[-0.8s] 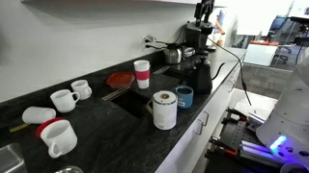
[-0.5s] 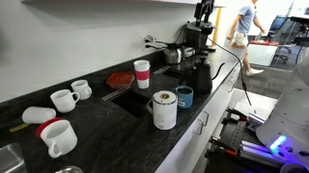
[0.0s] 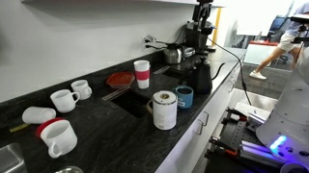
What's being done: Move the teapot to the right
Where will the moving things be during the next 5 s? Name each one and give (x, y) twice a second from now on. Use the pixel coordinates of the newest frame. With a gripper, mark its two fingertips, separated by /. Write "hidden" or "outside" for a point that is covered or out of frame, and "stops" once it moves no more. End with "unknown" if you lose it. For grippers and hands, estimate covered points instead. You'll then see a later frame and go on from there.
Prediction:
gripper: (202, 27)/(196, 30) (199, 34)/(196, 37) (199, 37)/(196, 41) (197, 50)/(198, 54) (195, 60)/(200, 64) (185, 62)/(188, 68) (187, 63)/(190, 69) (189, 68)/(191, 74) (190, 71)/(191, 75) (191, 72)/(191, 74) (191, 69)/(191, 71)

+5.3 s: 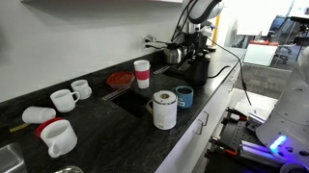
black gooseneck teapot: (199, 72) (204, 64) (209, 56) (212, 58) (214, 59) (214, 58) (212, 60) (209, 59) stops
gripper: (190, 62)/(190, 64) (197, 56)/(196, 57) (204, 47)/(201, 48) (204, 48)/(202, 49) (214, 51)/(211, 51) (215, 50)/(212, 50) (215, 53)/(212, 53) (215, 52)/(212, 52) (215, 56)/(212, 55) (217, 51)/(211, 50) (219, 46)/(208, 44)

